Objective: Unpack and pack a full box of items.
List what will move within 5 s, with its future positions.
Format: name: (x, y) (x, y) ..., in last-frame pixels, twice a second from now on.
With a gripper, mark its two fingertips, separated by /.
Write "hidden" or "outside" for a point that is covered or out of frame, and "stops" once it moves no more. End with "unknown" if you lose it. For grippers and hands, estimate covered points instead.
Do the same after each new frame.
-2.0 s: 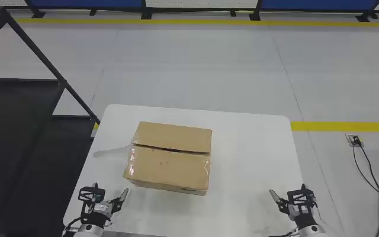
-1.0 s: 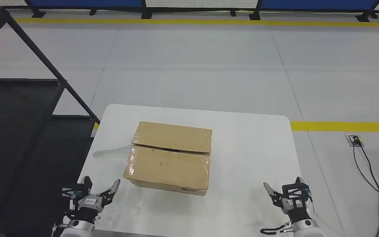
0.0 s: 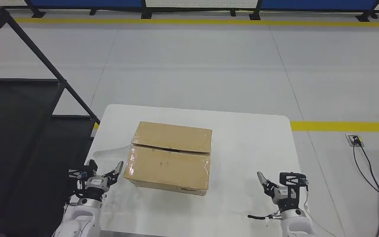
brown cardboard box: (169, 158) (175, 158) (181, 158) (187, 156) (194, 154) (199, 153) stops
robot's left gripper: (89, 161)/(124, 163) (102, 159)/(135, 163) (110, 158)/(144, 164) (117, 151)/(150, 157) (125, 145)/(158, 152) (132, 140)/(164, 150) (125, 150)/(157, 158) (86, 161)/(123, 163) (82, 160)/(118, 160) (76, 163)/(108, 161) (81, 162)/(113, 162)
robot's right gripper: (256, 173)/(292, 175) (256, 175)/(291, 177) (253, 174)/(288, 175) (255, 173)/(290, 174) (259, 173)/(294, 175) (264, 174)/(300, 177) (263, 169)/(300, 170) (250, 167)/(271, 165) (248, 161)/(261, 157) (243, 149)/(243, 150) (251, 159)/(238, 156)

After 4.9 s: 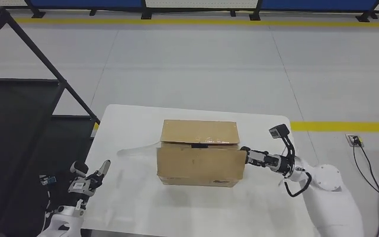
robot's left gripper: (78, 163)/(110, 161) (103, 160)/(135, 171) (118, 163)/(147, 182) (132, 168)/(159, 191) (140, 169)/(166, 192) (140, 169)/(166, 192) (137, 169)/(164, 190) (137, 170)/(164, 191) (136, 169)/(164, 191) (133, 171)/(161, 192) (132, 171)/(160, 192)
robot's right gripper: (249, 154)/(238, 153) (246, 197)/(235, 182) (241, 205)/(232, 189) (237, 192)/(229, 184) (238, 169)/(230, 170) (246, 149)/(233, 159) (237, 128)/(230, 148) (234, 90)/(227, 112) (231, 91)/(224, 113) (222, 78)/(220, 103) (220, 88)/(224, 113)

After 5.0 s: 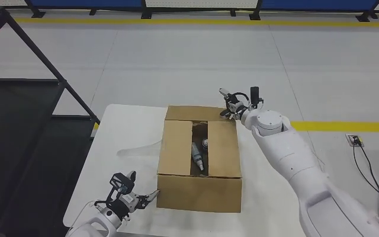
robot's left gripper: (132, 171)/(160, 192) (132, 172)/(160, 193) (114, 168)/(146, 184) (109, 169)/(141, 184) (111, 171)/(144, 188) (124, 163)/(157, 184) (125, 149)/(159, 164) (105, 154)/(139, 164) (105, 160)/(137, 167) (103, 158)/(135, 164) (89, 145)/(129, 154)
robot's right gripper: (220, 88)/(224, 113) (223, 83)/(223, 108) (199, 103)/(202, 123) (180, 127)/(194, 142) (176, 119)/(187, 138) (164, 109)/(169, 135) (153, 110)/(158, 138) (173, 101)/(172, 126) (218, 98)/(200, 119) (236, 101)/(214, 121) (245, 100)/(221, 121)

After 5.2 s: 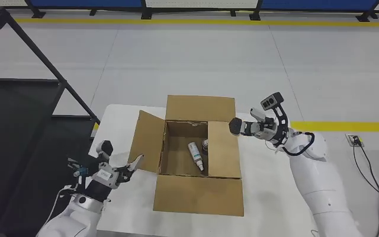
robot's left gripper: (105, 141)/(144, 157) (171, 137)/(202, 155) (178, 136)/(207, 154) (195, 151)/(219, 165) (212, 149)/(231, 162) (235, 139)/(259, 159) (250, 146)/(275, 168) (253, 151)/(280, 171) (253, 133)/(279, 151) (182, 118)/(208, 136) (127, 138)/(148, 149)
robot's right gripper: (253, 109)/(229, 125) (286, 123)/(261, 132) (285, 124)/(263, 134) (290, 131)/(268, 139) (310, 132)/(283, 139) (340, 135)/(304, 139) outside/(333, 149) outside/(333, 152) outside/(334, 140) (294, 125)/(278, 125) (251, 126)/(251, 125)

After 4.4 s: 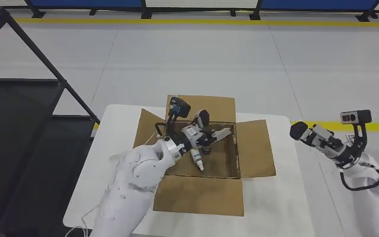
dark blue spray can: (207, 147) (207, 147) (207, 147) (207, 147) (208, 143) (210, 136) (232, 139) (267, 150) (281, 157) (282, 160) hidden
robot's left gripper: (206, 113)/(232, 132) (127, 138)/(148, 150) (120, 137)/(136, 142) (89, 136)/(92, 132) stops
robot's right gripper: (317, 126)/(292, 127) (251, 125)/(251, 125) (212, 144)/(230, 131) (192, 153)/(216, 136) (195, 151)/(215, 140) (198, 133)/(205, 130) (246, 128)/(255, 127) (283, 144)/(291, 146) (275, 152)/(287, 155) (279, 137)/(309, 150) (228, 127)/(264, 119)

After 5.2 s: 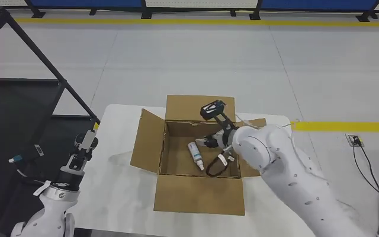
brown cardboard box: (200, 153) (200, 153) (200, 153) (200, 153) (200, 153) (199, 149) (197, 146) stops
small white bottle: (196, 156) (196, 156) (195, 156) (193, 158) (191, 153) (190, 139) (189, 127) (189, 127) (186, 125) (188, 118) (233, 129)
robot's right gripper: (195, 142)/(226, 126) (176, 159)/(202, 145) (184, 157)/(199, 151) (187, 159)/(197, 154) (186, 153)/(193, 151) (184, 130)/(191, 127) (184, 128)/(191, 125) (184, 128)/(191, 125) (182, 124)/(188, 122) (179, 114)/(183, 111) (227, 121)/(234, 118)

